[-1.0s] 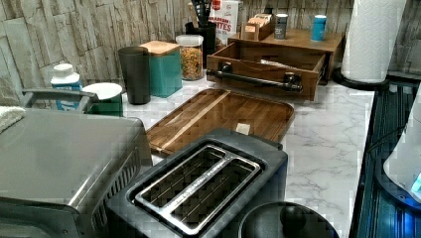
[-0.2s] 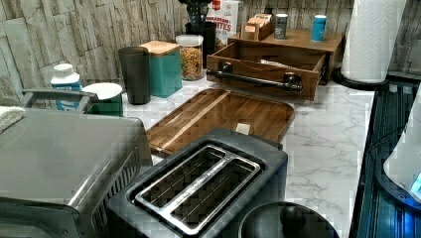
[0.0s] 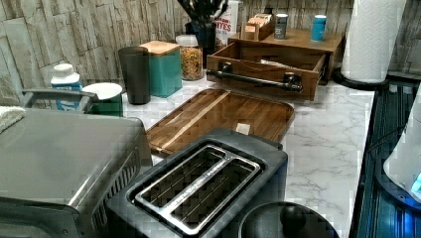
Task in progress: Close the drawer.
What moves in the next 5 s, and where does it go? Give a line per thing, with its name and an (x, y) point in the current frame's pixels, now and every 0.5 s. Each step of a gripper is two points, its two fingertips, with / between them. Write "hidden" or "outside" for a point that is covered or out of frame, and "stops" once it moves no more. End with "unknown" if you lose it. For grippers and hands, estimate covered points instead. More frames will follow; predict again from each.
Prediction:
wooden drawer with metal handle: (271, 64) (271, 64) (271, 64) (271, 64) (271, 64) (272, 63) (274, 62) (278, 58) (284, 53) stops
black robot gripper: (205, 50)/(206, 47) (222, 75)/(223, 71) (224, 82)/(226, 78) (227, 86)/(228, 82) (229, 90)/(231, 86) (235, 89)/(237, 85) (242, 84)/(244, 80) (249, 78)/(251, 74) (258, 72)/(259, 68) stops

